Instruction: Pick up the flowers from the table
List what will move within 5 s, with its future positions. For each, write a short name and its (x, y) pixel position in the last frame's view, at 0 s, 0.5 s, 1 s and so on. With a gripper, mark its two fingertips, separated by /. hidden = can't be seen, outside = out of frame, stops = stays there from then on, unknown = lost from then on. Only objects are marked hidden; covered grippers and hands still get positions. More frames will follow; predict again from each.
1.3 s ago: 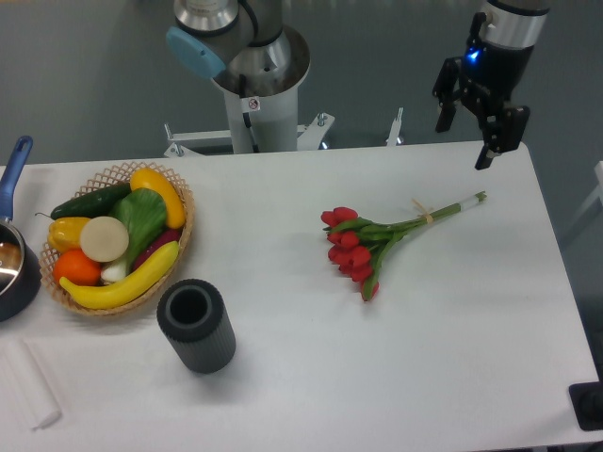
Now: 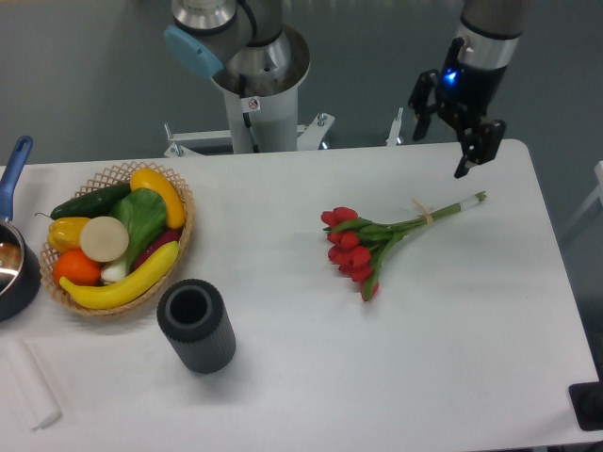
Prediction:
bouquet of red tulips: (383, 237) (383, 237) (383, 237) (383, 237) (383, 237) (383, 237) (383, 237) (383, 238) (385, 243) (389, 245) (392, 246)
gripper: (458, 174)/(419, 140) (423, 186)/(386, 151) (410, 203)/(372, 169) (424, 241)/(386, 207) (428, 257)/(396, 219) (409, 246)/(382, 207) (402, 254)/(376, 217) (397, 262)/(369, 226) (391, 258)/(371, 233) (396, 253)/(383, 238) (408, 254)/(394, 239)

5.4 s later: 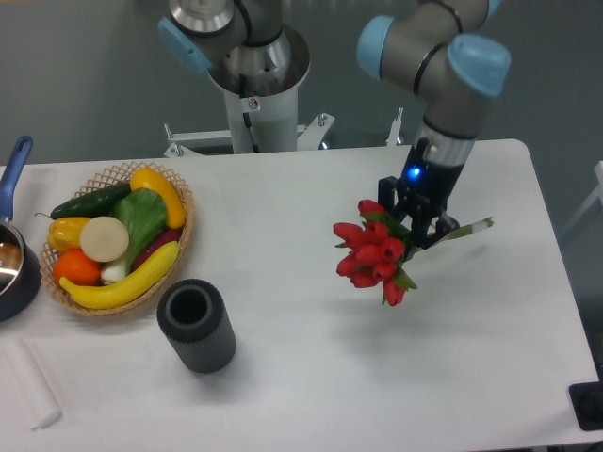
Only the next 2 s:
bouquet of red tulips: (395, 248) (400, 227) (406, 207) stops
gripper: (405, 259)/(388, 245) (400, 249)/(374, 237) (419, 230)/(389, 216) stops

